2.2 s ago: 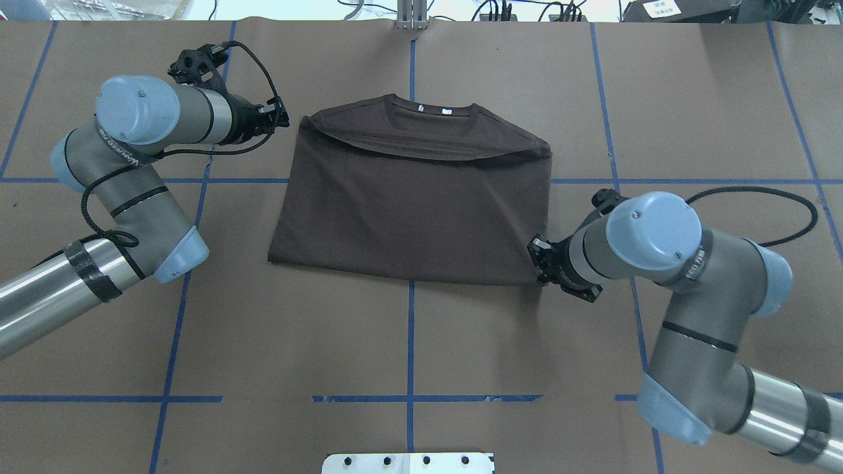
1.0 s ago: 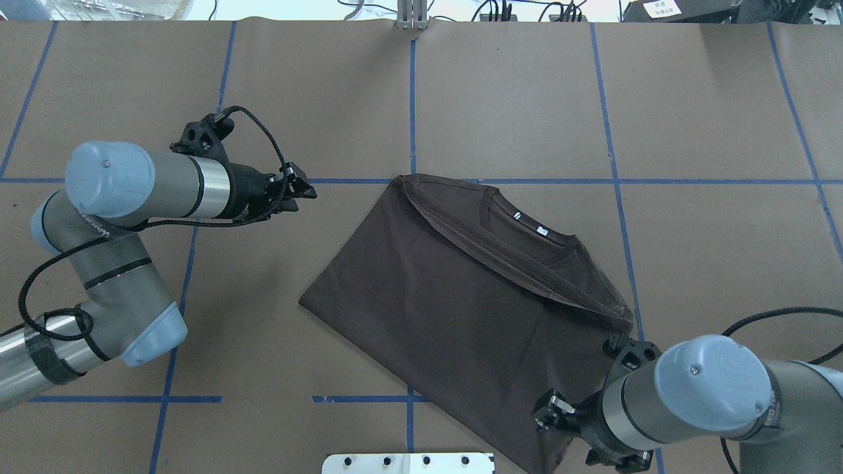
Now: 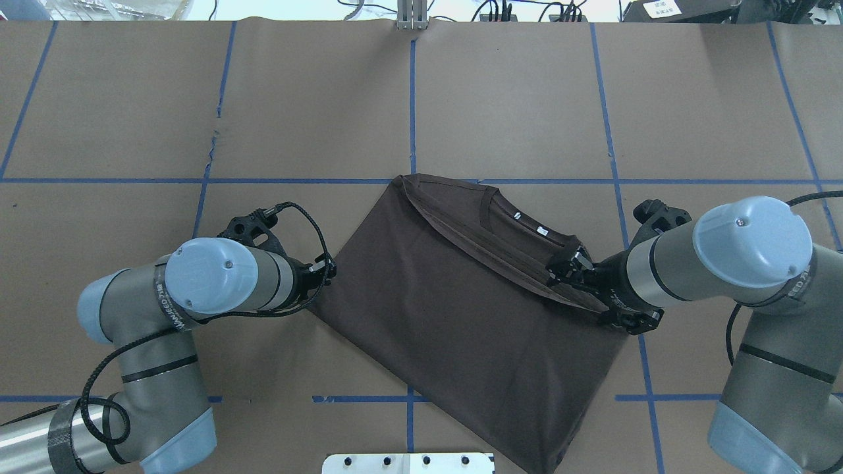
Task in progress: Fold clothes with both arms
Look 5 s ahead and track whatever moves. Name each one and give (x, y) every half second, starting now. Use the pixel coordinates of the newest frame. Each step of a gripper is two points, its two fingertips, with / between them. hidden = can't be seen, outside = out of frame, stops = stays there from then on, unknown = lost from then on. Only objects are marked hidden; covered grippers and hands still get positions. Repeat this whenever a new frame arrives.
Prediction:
dark brown T-shirt: (472, 312) (472, 312) (472, 312) (472, 312) (459, 303) (434, 272) (410, 237) (404, 224) stops
robot's left gripper: (306, 293)/(327, 280) (306, 314)/(327, 302) (311, 320)/(329, 310) (316, 315)/(323, 311) (310, 284)/(311, 283) (298, 194)/(298, 194) (329, 113)/(330, 113) (325, 115)/(336, 109) (293, 148)/(308, 140) stops
robot's right gripper: (552, 283)/(598, 318) (550, 281)/(595, 316) (551, 281)/(596, 316) (553, 282)/(599, 316) (554, 281)/(600, 316) (553, 275)/(598, 310) (537, 261)/(582, 297) (496, 265)/(542, 294) (450, 290)/(498, 305) (467, 296)/(515, 303) (483, 302)/(534, 311)

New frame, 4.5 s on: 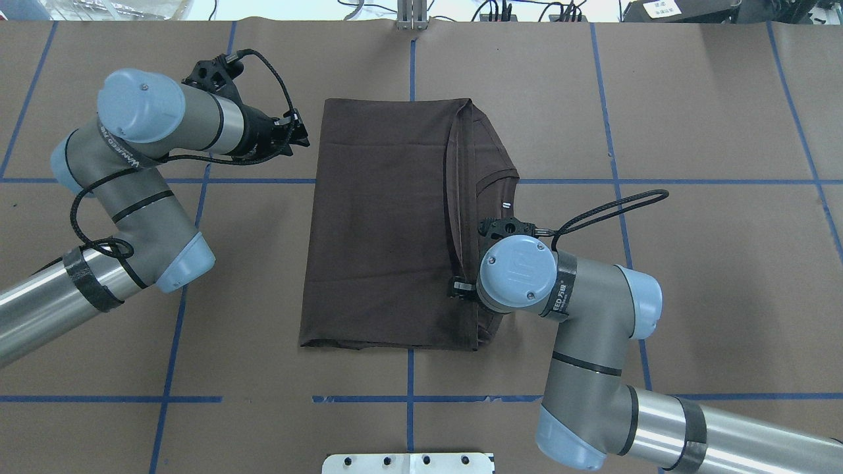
dark brown T-shirt: (404, 224) (404, 224) (404, 224) (404, 224) (404, 224) (404, 224) (405, 226) (406, 226) (413, 232) stops
robot's left gripper: (291, 150)/(307, 141) (292, 148)/(308, 140) (292, 148)/(307, 139) (291, 148)/(307, 139) (291, 148)/(307, 139) (292, 148)/(307, 139) (291, 147)/(307, 138) (296, 151)/(312, 141) (324, 247)/(340, 234) (323, 345)/(338, 332) (314, 367)/(330, 355)
robot's right gripper: (468, 296)/(516, 303) (483, 302)/(534, 311) (465, 306)/(505, 330) (461, 317)/(486, 338) (459, 323)/(488, 348) (461, 328)/(490, 353) (472, 339)/(476, 343) (473, 339)/(474, 340) (485, 341)/(486, 342) stops

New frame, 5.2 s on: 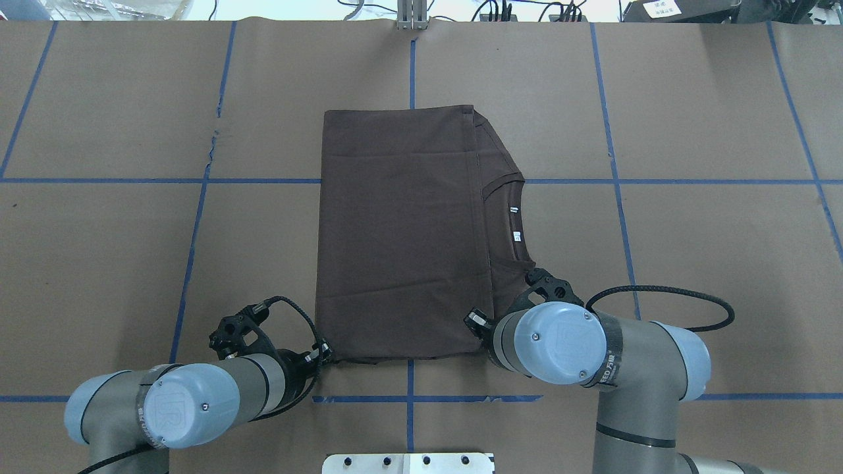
dark brown T-shirt: (418, 236) (418, 236) (419, 238) (423, 244) (433, 275) (434, 251) (437, 233) (435, 223) (428, 216) stops
robot's left gripper: (314, 369)/(330, 356) (316, 368)/(329, 359) (326, 363)/(327, 362) (329, 359)/(330, 359) (330, 381)/(330, 380) (338, 313)/(338, 312) (341, 242)/(342, 242) (329, 168)/(330, 168) (306, 124)/(334, 114) (250, 119)/(295, 111) (118, 110)/(163, 117)
robot's right gripper: (488, 342)/(489, 343) (488, 342)/(489, 343) (489, 341)/(491, 342) (494, 344)/(495, 345) (513, 366)/(514, 367) (508, 292)/(509, 293) (502, 224)/(504, 225) (486, 177)/(487, 178) (477, 115)/(501, 133) (528, 85)/(568, 111) (660, 84)/(705, 97)

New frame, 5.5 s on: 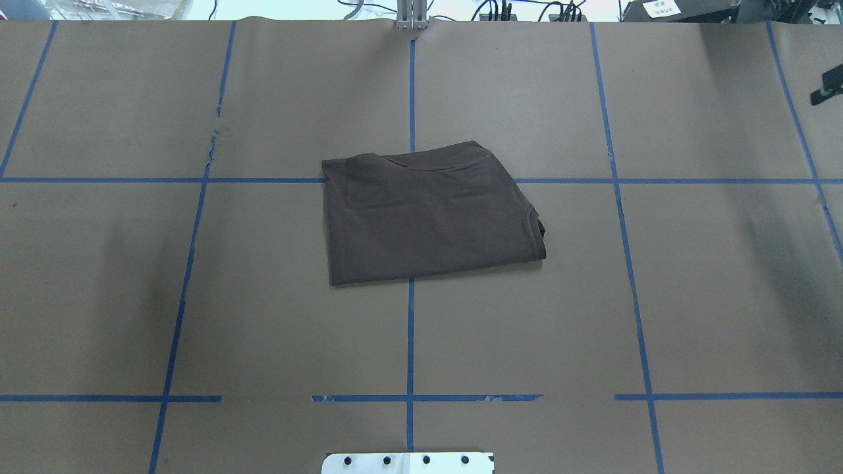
robot's right gripper: (810, 100)/outside outside outside outside outside outside outside outside outside outside outside

